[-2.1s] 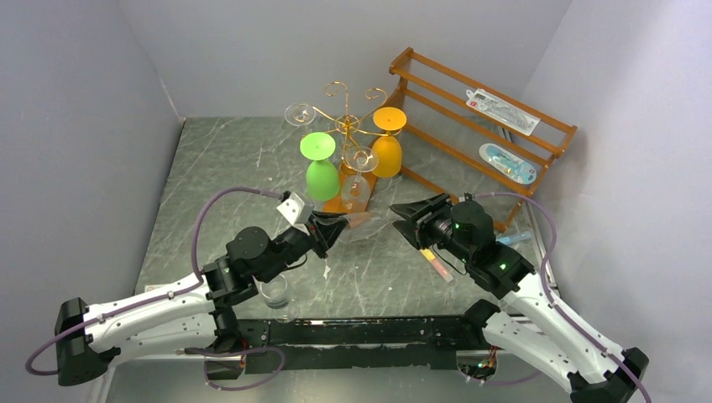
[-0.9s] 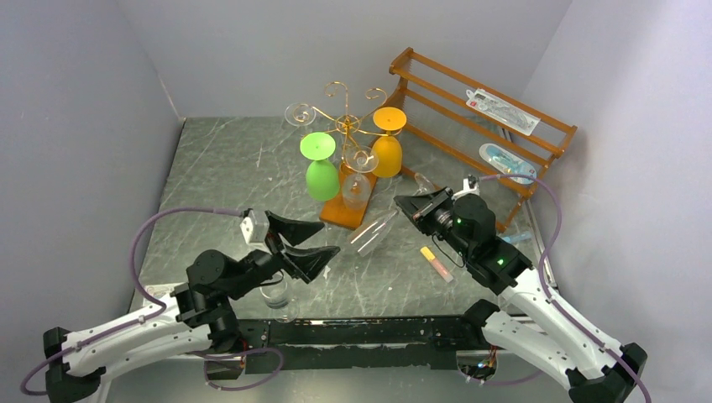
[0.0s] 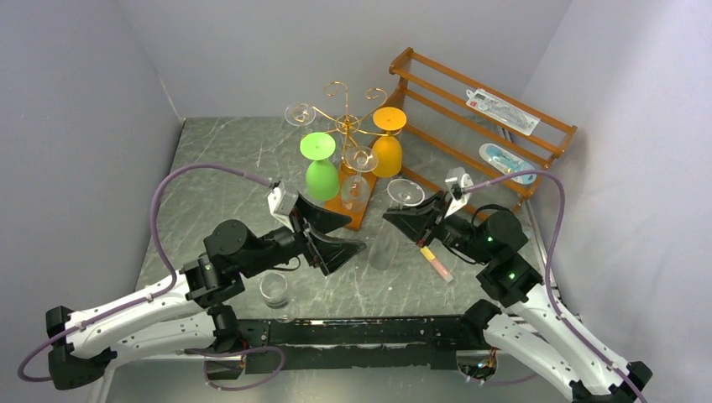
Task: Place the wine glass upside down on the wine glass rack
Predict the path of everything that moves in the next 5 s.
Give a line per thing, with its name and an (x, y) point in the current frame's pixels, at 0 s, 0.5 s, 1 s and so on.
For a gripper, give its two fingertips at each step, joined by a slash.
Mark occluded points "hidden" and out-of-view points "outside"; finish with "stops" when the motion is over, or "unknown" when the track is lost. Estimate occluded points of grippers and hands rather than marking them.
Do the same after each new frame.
clear champagne flute: (392, 226) (385, 227) (379, 228) (377, 235) (374, 239) (358, 235) (296, 230) (279, 195) (263, 135) (257, 82) (306, 89)
robot's left gripper: (351, 219)/(364, 243) (354, 215)/(367, 233) (346, 214)/(352, 214) (365, 217)/(370, 212) (371, 220)/(373, 218) (354, 214)/(354, 214) (286, 214)/(287, 214) (267, 171)/(268, 171) (255, 119)/(256, 119) (250, 59)/(251, 58) (305, 70)/(305, 70)
robot's right gripper: (386, 211)/(386, 211) (371, 224)/(372, 224) (367, 225)/(367, 224) (367, 231)/(367, 230) (366, 236)/(366, 235) (368, 248)/(369, 224) (371, 244)/(375, 219) (373, 240)/(378, 217) (371, 241)/(376, 218) (372, 225)/(382, 213) (373, 234)/(382, 224)

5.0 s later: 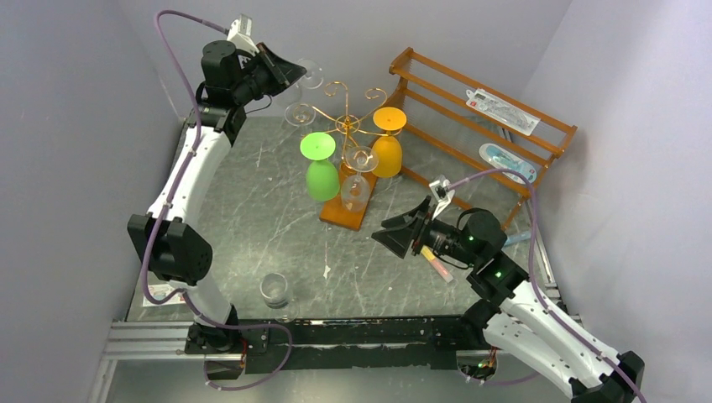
clear champagne flute: (305, 89) (317, 93) (329, 97) (336, 97) (339, 96) (332, 95) (330, 102) stops
robot's left gripper: (304, 69)/(304, 69) (311, 72)/(312, 72) (327, 78)/(328, 77) (338, 79)/(338, 79) (341, 71)/(341, 71) (328, 70)/(328, 70) (323, 83)/(323, 82) (315, 85)/(321, 81) (276, 87)/(295, 80) (237, 156)/(266, 158) (249, 226)/(272, 228)

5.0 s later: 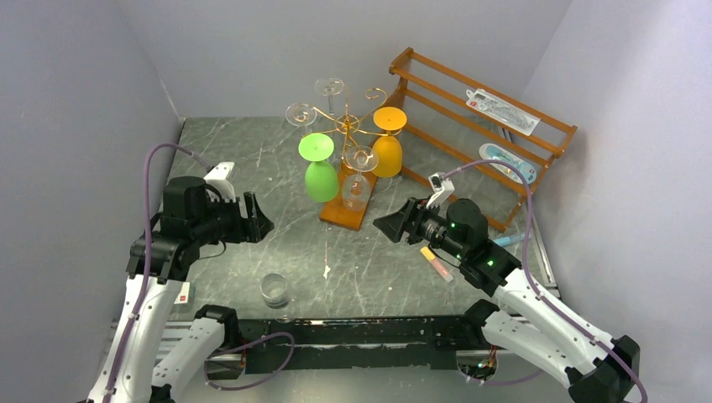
clear wine glass: (275, 291) (275, 291) (275, 291) (275, 291) (275, 291) (275, 291) (282, 283) (310, 269) (337, 248) (356, 233) (366, 230)
robot's left gripper: (248, 223)/(272, 225) (262, 246)/(284, 248) (280, 248)/(300, 250) (297, 249)/(318, 255) (282, 258)/(297, 264) (279, 284)/(290, 290) (286, 292)/(287, 292) (309, 274)/(310, 275) (341, 245)/(342, 246) (357, 240)/(357, 241) (362, 240)/(363, 241)
robot's right gripper: (375, 221)/(390, 218) (374, 222)/(389, 221) (375, 226)/(391, 226) (378, 226)/(394, 226) (378, 226)/(394, 227) (378, 228)/(395, 229) (379, 228)/(395, 229) (380, 226)/(394, 230) (383, 226)/(392, 238) (385, 219)/(389, 233) (378, 219)/(379, 227)

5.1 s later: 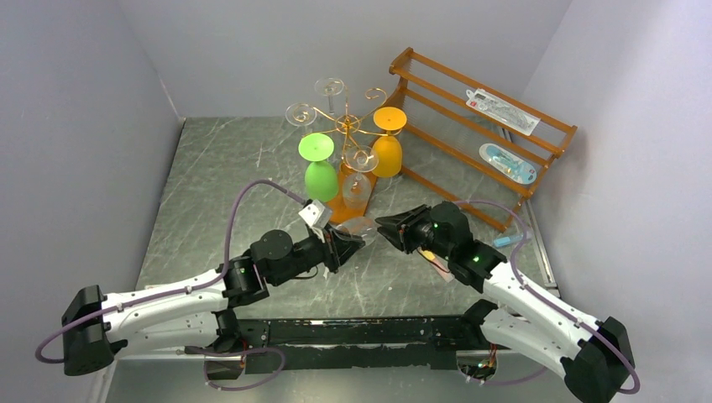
clear wine glass: (367, 229) (368, 228) (373, 226) (381, 225) (389, 224) (388, 228) (384, 234) (382, 240) (380, 243) (361, 232) (325, 194)
robot's left gripper: (363, 239)/(364, 240) (365, 239)/(366, 240) (361, 241)/(368, 248) (340, 236)/(359, 255) (333, 225)/(355, 245) (353, 232)/(373, 240) (362, 229)/(372, 225) (375, 225)/(378, 217) (372, 223)/(373, 221) (360, 223)/(360, 223) (288, 192)/(289, 192)
robot's right gripper: (377, 220)/(378, 227) (375, 221)/(376, 227) (376, 220)/(376, 220) (385, 216)/(385, 216) (392, 218)/(392, 218) (387, 222)/(387, 222) (383, 230)/(383, 230) (378, 237)/(378, 237) (376, 240)/(376, 239) (372, 249)/(379, 227) (377, 247)/(386, 221)

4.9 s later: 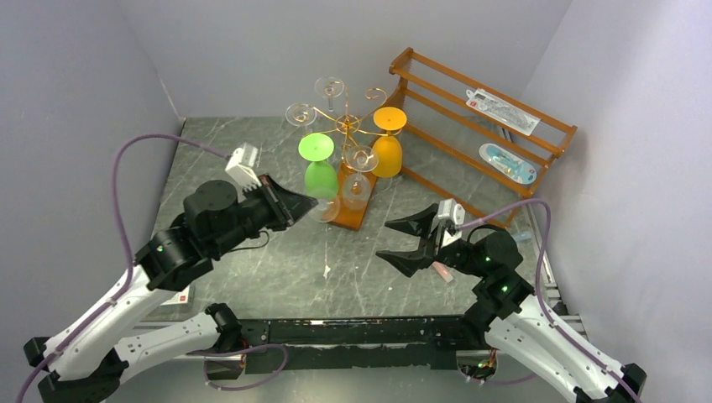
clear wine glass: (322, 212) (332, 151) (342, 90) (354, 34) (362, 54) (370, 76) (367, 91) (363, 95) (364, 99) (367, 97) (370, 96)
robot's left gripper: (314, 200)/(314, 200) (236, 155)/(237, 155) (296, 77)/(297, 77) (363, 33)/(363, 33) (368, 38)/(369, 38) (374, 54)/(375, 53) (368, 72)/(368, 72) (363, 79)/(364, 78) (362, 89)/(363, 88) (375, 83)/(375, 82) (377, 79)/(378, 78)
robot's right gripper: (377, 250)/(384, 224) (379, 239)/(390, 215) (381, 237)/(393, 216) (382, 238)/(392, 217) (389, 243)/(398, 222) stops

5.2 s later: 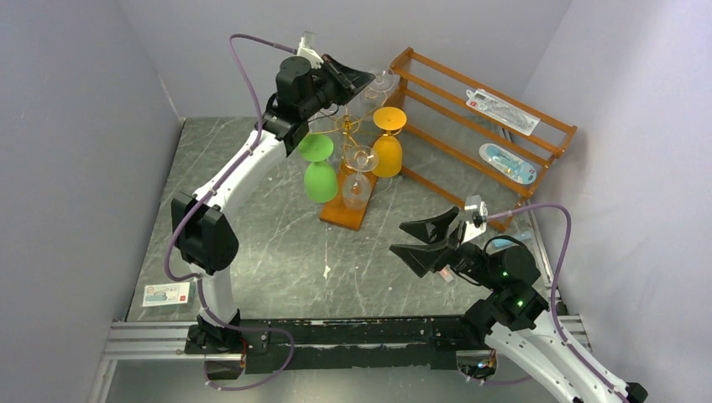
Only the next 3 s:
clear wine glass: (370, 96) (369, 104) stops
robot's left gripper: (375, 77)/(375, 77) (368, 88)/(368, 87) (362, 95)/(367, 91) (349, 93)/(365, 86) (278, 110)/(311, 112) (166, 199)/(209, 196) unknown
robot's right gripper: (391, 244)/(400, 225) (390, 244)/(399, 225) (390, 244)/(398, 225) (391, 237)/(402, 222) (431, 204)/(451, 207) (465, 191)/(492, 197) unknown

